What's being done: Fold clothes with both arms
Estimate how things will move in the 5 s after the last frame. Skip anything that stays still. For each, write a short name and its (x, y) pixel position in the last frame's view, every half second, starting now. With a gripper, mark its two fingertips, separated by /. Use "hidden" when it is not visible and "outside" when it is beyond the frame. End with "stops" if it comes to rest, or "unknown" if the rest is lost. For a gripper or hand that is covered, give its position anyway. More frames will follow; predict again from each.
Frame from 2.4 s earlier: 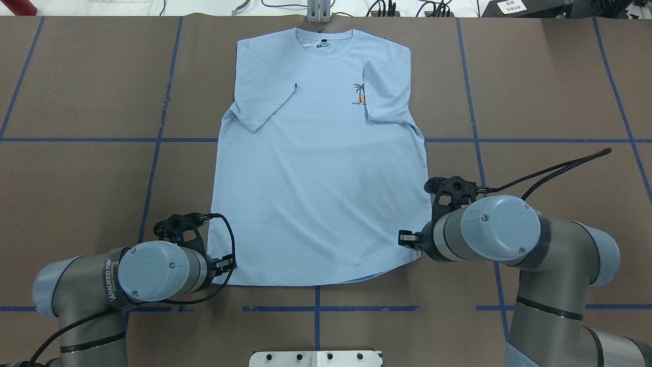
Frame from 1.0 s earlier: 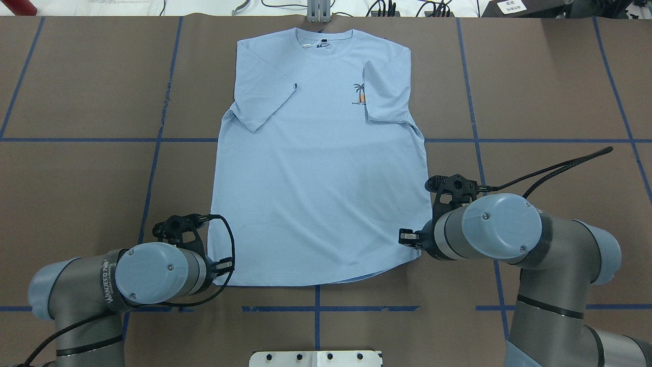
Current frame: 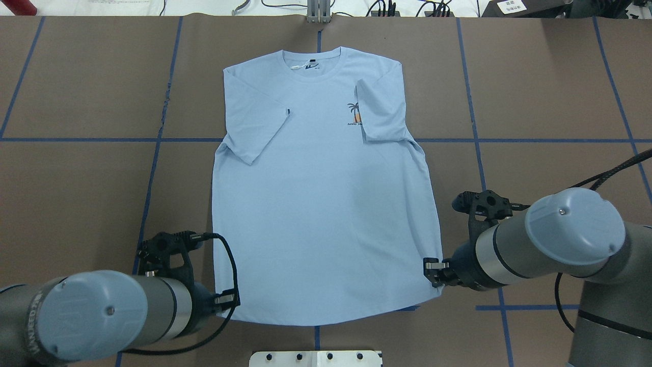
light blue T-shirt: (323, 194) (326, 230) (326, 214) (325, 187) (322, 172) (321, 162) (321, 157) stops
robot's left gripper: (222, 301)/(223, 301) (222, 355)/(223, 355) (215, 323)/(216, 323) (200, 262)/(201, 262) (210, 189)/(210, 189) (207, 132)/(208, 132) (214, 112)/(215, 112) (210, 105)/(211, 104) (214, 103)/(215, 103) (217, 101)/(218, 101) (211, 101)/(230, 97)
robot's right gripper: (433, 281)/(434, 281) (450, 329)/(451, 329) (432, 275)/(434, 276) (436, 199)/(437, 199) (429, 158)/(430, 158) (419, 121)/(420, 121) (400, 100)/(401, 101) (405, 88)/(406, 88) (408, 82)/(409, 83) (401, 85)/(402, 85) (393, 83)/(414, 90)

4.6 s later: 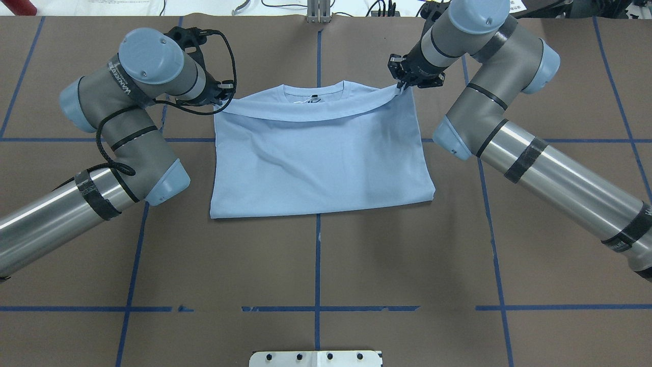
light blue T-shirt: (321, 152) (321, 152) (321, 152) (321, 152) (321, 152) (320, 152) (325, 168) (344, 205) (359, 236) (367, 247) (367, 247)
robot's left gripper: (218, 101)/(219, 101) (207, 102)/(234, 96) (205, 99)/(241, 92) (207, 101)/(244, 93) (208, 102)/(244, 94) (210, 101)/(246, 93) (210, 101)/(246, 93) (210, 102)/(246, 94) (211, 104)/(247, 97) (217, 118)/(253, 110) (224, 176)/(259, 162)
robot's right gripper: (399, 85)/(403, 87) (392, 82)/(417, 91) (397, 125)/(431, 134) (406, 169)/(441, 176) (409, 181)/(442, 187) (419, 192)/(430, 194) (422, 217)/(422, 217) (428, 296)/(428, 296) (437, 358)/(438, 358) (422, 336)/(450, 335) (410, 259)/(450, 264)

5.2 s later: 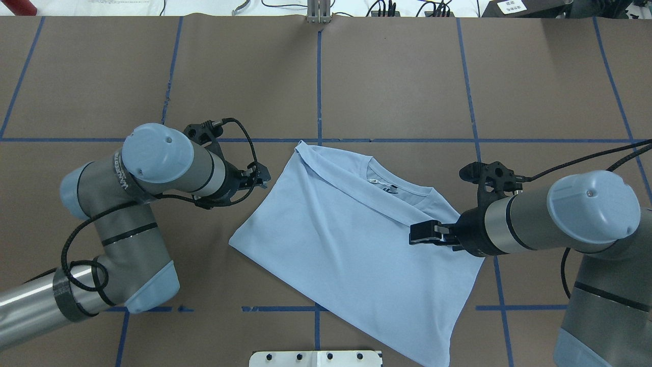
light blue T-shirt: (367, 247) (367, 247) (367, 247) (367, 247) (367, 247) (367, 247) (362, 244) (352, 235) (331, 212) (315, 187) (309, 174)
robot's left gripper: (231, 199)/(264, 184) (235, 243)/(265, 227) (231, 244)/(259, 229) (231, 241)/(250, 231) (231, 241)/(243, 234) (237, 239)/(238, 239) (234, 236)/(235, 235) (229, 194)/(229, 194) (228, 136)/(229, 136) (238, 92)/(238, 92) (250, 64)/(251, 64)
robot's right gripper: (410, 241)/(450, 247) (404, 222)/(443, 230) (403, 221)/(442, 228) (404, 220)/(443, 227) (405, 219)/(444, 227) (406, 217)/(445, 225) (407, 217)/(446, 224) (408, 215)/(447, 223) (410, 212)/(449, 220) stops

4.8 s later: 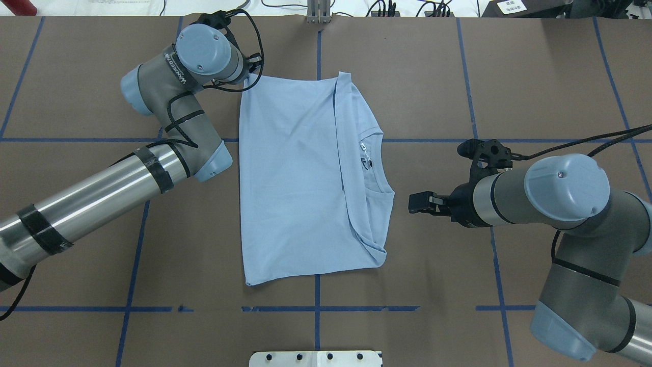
robot's left gripper: (245, 75)/(245, 75) (249, 60)/(251, 60) (219, 69)/(249, 62) (197, 92)/(231, 85) (194, 98)/(228, 92) stops
robot's right gripper: (411, 209)/(449, 217) (413, 208)/(451, 216) (393, 201)/(431, 206) (355, 202)/(394, 198) (339, 227)/(375, 210) (338, 233)/(367, 215) (340, 232)/(355, 223) (345, 230)/(350, 227) (350, 224)/(350, 224) (372, 224)/(372, 224) (387, 234)/(390, 233)

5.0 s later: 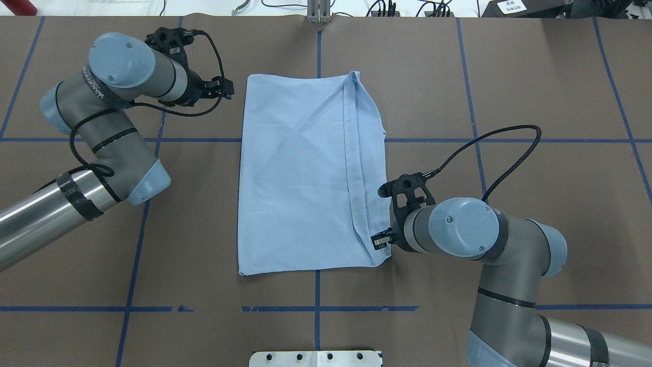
light blue T-shirt: (312, 173) (313, 172) (313, 172) (313, 172) (313, 172) (313, 172) (313, 172) (313, 172) (321, 176) stops
robot's right gripper: (386, 235)/(390, 233) (366, 236)/(394, 226) (346, 231)/(373, 221) (354, 229)/(359, 227) (353, 237)/(361, 234) (355, 238)/(360, 236) (358, 235)/(358, 235) (371, 230)/(371, 230) (397, 237)/(398, 237) (402, 235)/(410, 234) (373, 189)/(405, 187)

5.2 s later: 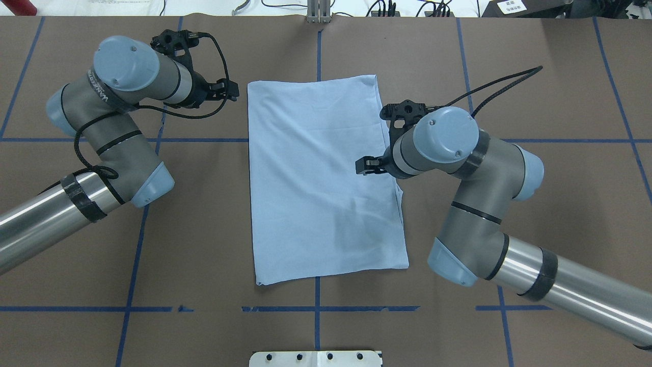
robot's left gripper: (200, 103)/(234, 97) (205, 98)/(240, 92) (218, 117)/(251, 108) (231, 197)/(262, 179) (248, 265)/(279, 241) (249, 283)/(279, 259) (249, 289)/(278, 267) (257, 290)/(278, 273) (261, 287)/(276, 276) (259, 283)/(273, 273) (261, 282)/(273, 272)
robot's right gripper: (366, 171)/(402, 169) (362, 141)/(397, 136) (353, 134)/(389, 130) (372, 152)/(411, 150) (379, 169)/(421, 167) (376, 174)/(418, 173) stops

